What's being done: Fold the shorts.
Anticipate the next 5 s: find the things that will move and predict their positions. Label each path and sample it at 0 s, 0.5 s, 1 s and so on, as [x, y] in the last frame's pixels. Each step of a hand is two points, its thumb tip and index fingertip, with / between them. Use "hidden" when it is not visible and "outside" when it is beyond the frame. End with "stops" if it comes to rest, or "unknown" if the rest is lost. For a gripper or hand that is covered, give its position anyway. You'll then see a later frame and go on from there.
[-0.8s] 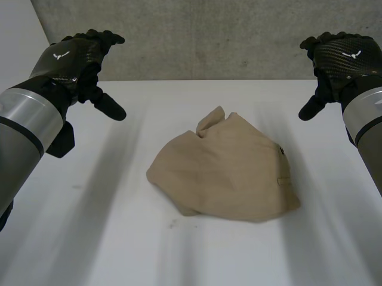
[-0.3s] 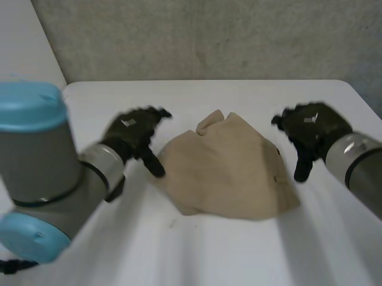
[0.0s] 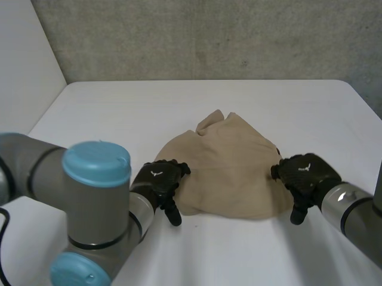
tan shorts: [224, 171] [223, 167] [210, 148] [202, 142] [200, 158] [199, 174] [204, 95] [206, 76] [202, 144] [202, 147] [203, 147]
left robot hand: [177, 223]/[189, 172] [183, 208]/[190, 169] [173, 140]/[179, 106] [168, 107]/[173, 78] [167, 128]/[171, 100] [167, 148]/[170, 122] outside outside [141, 174]/[152, 134] [123, 184]/[131, 154] [134, 192]/[142, 169]
right robot hand: [295, 221]/[274, 177] [281, 203]/[267, 177] [297, 137]/[288, 117] [302, 106]/[295, 90] [287, 129]/[279, 110] [273, 152]/[264, 129] outside outside [267, 177]/[255, 150] [273, 192]/[264, 171] [276, 191]/[267, 171]

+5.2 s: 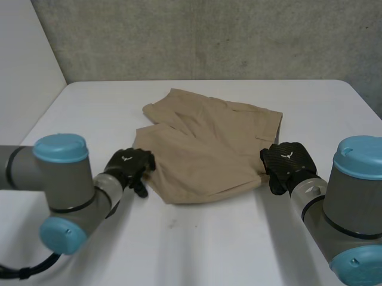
tan shorts: [204, 147] [205, 146] [206, 146] [205, 148] [205, 147] [204, 148] [199, 154] [196, 158] [195, 161] [195, 164] [194, 159]
left robot hand: [144, 194]/[153, 169] [166, 177]/[175, 151] [159, 179]/[168, 154] [133, 193]/[141, 171] [151, 200]/[160, 177] [163, 189]/[171, 167] [141, 203]/[148, 184] [123, 215]/[128, 198] [118, 221]/[125, 199] [113, 226]/[121, 201] [101, 210]/[109, 187]
right robot hand: [276, 191]/[267, 171] [277, 190]/[269, 170] [278, 190]/[269, 170] [278, 192]/[268, 172] [278, 194]/[268, 174] [278, 197]/[268, 176] [279, 201]/[267, 179] [280, 205]/[266, 182] [281, 208]/[267, 184] [282, 211]/[268, 186] [288, 203]/[274, 180]

